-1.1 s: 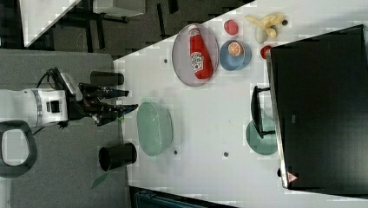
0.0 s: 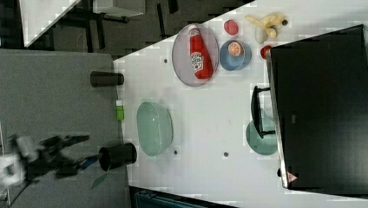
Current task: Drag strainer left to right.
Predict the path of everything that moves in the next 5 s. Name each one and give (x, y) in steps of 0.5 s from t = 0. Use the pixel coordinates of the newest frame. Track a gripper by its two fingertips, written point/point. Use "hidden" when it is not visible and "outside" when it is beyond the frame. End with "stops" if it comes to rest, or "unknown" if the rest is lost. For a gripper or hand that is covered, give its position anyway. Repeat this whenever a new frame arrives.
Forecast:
green oval strainer: (154, 129) (154, 129) (154, 129) (155, 129) (157, 130) (163, 129) (172, 129) (182, 127) (192, 124) (203, 121) (212, 118)
black robot gripper: (89, 137)/(98, 156) (114, 132)/(121, 152) (137, 127)/(142, 146) (150, 123)/(154, 143) (158, 122)/(162, 143) (168, 119)/(172, 141) (178, 117)/(183, 140) (189, 114)/(194, 138) (202, 111)/(205, 136) (214, 109)/(216, 135) (224, 106)/(226, 134)

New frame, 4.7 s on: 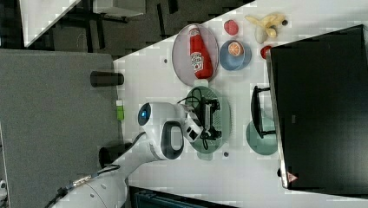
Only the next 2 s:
green oval strainer: (208, 120) (215, 117) (217, 119) (218, 120) (220, 121)
black robot gripper: (220, 107)/(221, 134) (226, 105)/(229, 133) (193, 107)/(199, 135) (161, 108)/(169, 136) (128, 110)/(139, 137)

